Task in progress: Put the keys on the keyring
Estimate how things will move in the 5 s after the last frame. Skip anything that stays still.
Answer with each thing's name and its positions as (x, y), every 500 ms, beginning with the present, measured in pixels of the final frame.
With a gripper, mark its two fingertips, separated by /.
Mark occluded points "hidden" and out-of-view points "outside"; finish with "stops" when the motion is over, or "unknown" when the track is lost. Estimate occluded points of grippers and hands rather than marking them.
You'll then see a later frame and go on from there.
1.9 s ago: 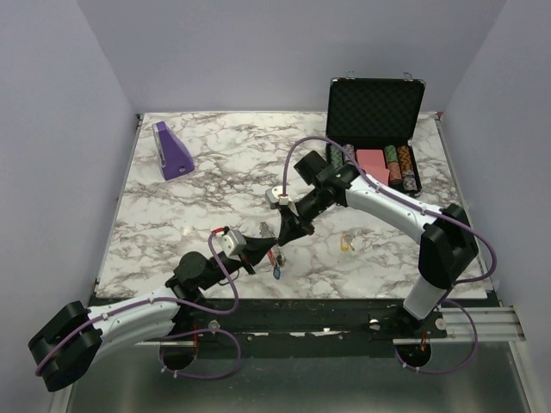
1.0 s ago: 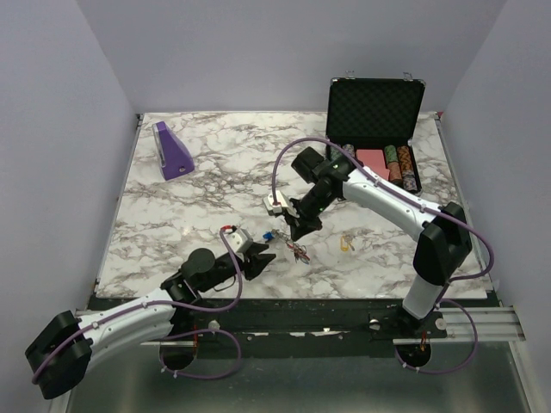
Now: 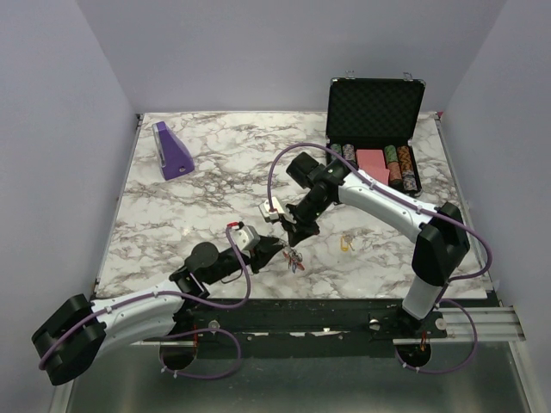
keyring with red and blue tagged keys: (292, 256) (291, 256) (294, 257) (294, 259) (288, 260) (280, 257) (276, 256) stops
robot's left gripper: (281, 240)/(284, 245) (285, 242)/(286, 244) (287, 244)/(287, 244) (288, 244)/(288, 244) (283, 247)/(283, 247) (276, 245)/(276, 245) (269, 242)/(269, 242) stops
robot's right gripper: (291, 245)/(291, 245) (290, 246)/(290, 246) (291, 246)/(291, 246) (291, 246)/(291, 246) (293, 253)/(287, 241) (302, 224)/(299, 212) (322, 226)/(320, 207) (341, 225)/(346, 215) (347, 225)/(353, 223) (345, 228)/(349, 226) (345, 228)/(349, 226)

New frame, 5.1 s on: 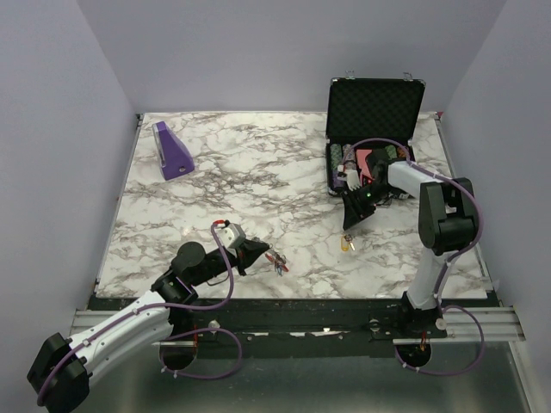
keyring with red and blue tagged keys: (275, 257) (275, 257) (275, 257) (275, 257) (275, 257) (275, 257) (277, 245) (276, 235) (271, 241) stops
key with yellow tag: (347, 243) (347, 243) (347, 243) (347, 243) (347, 243) (344, 237) (335, 205) (319, 209) (300, 232) (293, 232) (286, 232)
robot's left gripper: (270, 246)/(270, 246) (269, 246)/(269, 246) (269, 246)/(269, 246) (269, 246)/(269, 246) (269, 246)/(269, 246) (269, 246)/(269, 246) (271, 240)/(271, 240) (271, 220)/(271, 220) (268, 229)/(268, 229) stops
robot's right gripper: (345, 228)/(349, 226) (346, 232)/(350, 230) (344, 234)/(348, 232) (343, 235)/(346, 233) (344, 235)/(345, 235) (345, 234)/(345, 234) (336, 197)/(336, 197) (326, 188)/(326, 188) (305, 223)/(305, 223) (296, 220)/(296, 220) (288, 230)/(288, 230)

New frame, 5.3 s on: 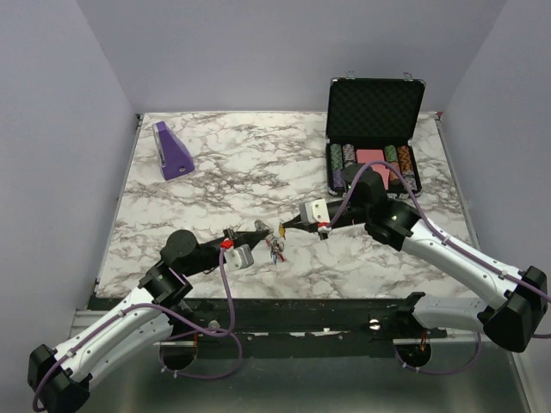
robot's right gripper: (283, 225)/(283, 225) (277, 230)/(277, 230) (275, 228)/(275, 228) (274, 229)/(274, 229) (273, 227)/(273, 227) (273, 229)/(273, 229) (272, 229)/(272, 229) (273, 230)/(273, 230) (273, 231)/(273, 231) (275, 231)/(275, 231) (277, 234)/(277, 234)

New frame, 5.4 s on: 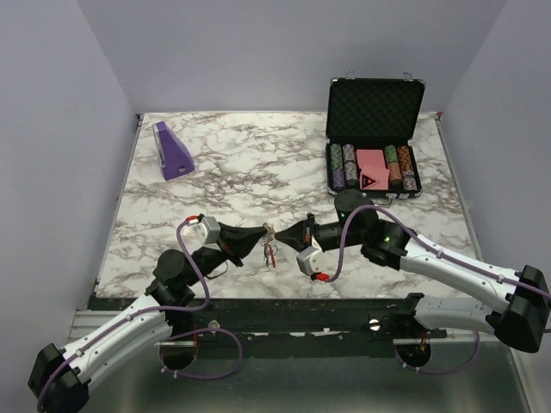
keyring with red and blue tagged keys: (269, 246) (268, 243) (268, 243) (264, 236) (269, 243) (271, 248) (272, 248) (272, 248) (272, 249) (280, 250) (286, 252)
key with yellow tag: (271, 231) (272, 232) (273, 231) (267, 225) (270, 233) (272, 239) (273, 242) (273, 244) (273, 245) (275, 244) (283, 246)
robot's left gripper: (265, 226)/(265, 226) (264, 222)/(264, 222) (266, 222)/(266, 222) (257, 216)/(257, 216) (263, 228)/(263, 228) (266, 233)/(266, 233) (267, 233)/(267, 233) (267, 232)/(267, 232) (267, 233)/(267, 233) (260, 221)/(267, 237) (272, 227)/(278, 244)
robot's right gripper: (276, 237)/(276, 237) (275, 235)/(275, 235) (274, 238)/(274, 238) (278, 250)/(277, 245) (282, 229)/(282, 220) (276, 230)/(276, 222) (272, 234)/(271, 228) (270, 233)/(270, 230) (270, 232)/(270, 232) (280, 238)/(280, 238) (289, 238)/(289, 238)

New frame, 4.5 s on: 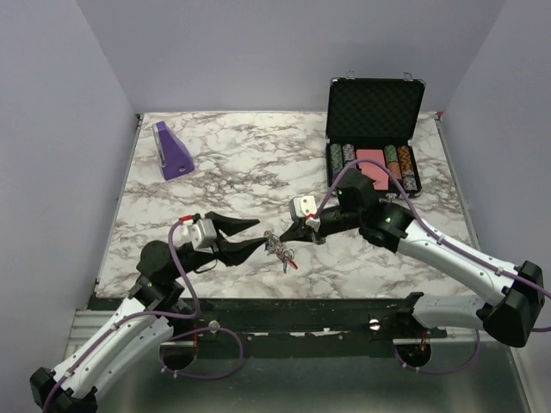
keyring with red and blue tagged keys: (280, 250) (286, 252) (292, 254) (294, 254) (294, 255) (294, 255) (294, 255) (287, 257) (279, 256) (280, 263) (283, 267)
key with yellow tag: (275, 244) (283, 246) (290, 249) (291, 250) (291, 250) (291, 250) (291, 250) (285, 247) (279, 248) (281, 255) (283, 260)
robot's left gripper: (260, 221)/(267, 237) (272, 227)/(278, 244) (282, 235)/(285, 244) (287, 236)/(289, 242) (286, 240)/(288, 245) (287, 242)/(288, 244) (288, 244)/(288, 244) (280, 244)/(280, 244) (275, 246)/(275, 246) (277, 253)/(277, 253) (281, 257)/(281, 257)
robot's right gripper: (280, 238)/(280, 238) (289, 238)/(289, 238) (288, 238)/(288, 238) (288, 240)/(288, 240) (288, 240)/(288, 240) (288, 240)/(288, 240) (288, 240)/(288, 240) (285, 243)/(282, 231) (288, 244)/(286, 226) (294, 251)/(290, 228) (293, 267)/(285, 247)

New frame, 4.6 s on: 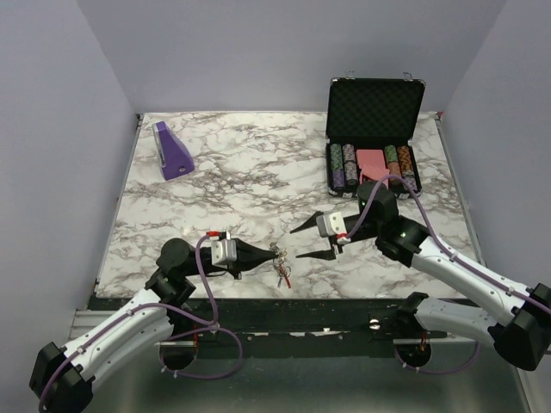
robot's right gripper: (296, 255)/(290, 232) (292, 265)/(286, 249) (288, 257)/(288, 255) (288, 257)/(287, 252) (287, 255)/(287, 255) (285, 258)/(285, 255) (287, 256)/(285, 246) (285, 258)/(283, 249) (283, 258)/(281, 250) (281, 255)/(281, 252) (282, 253)/(282, 253)

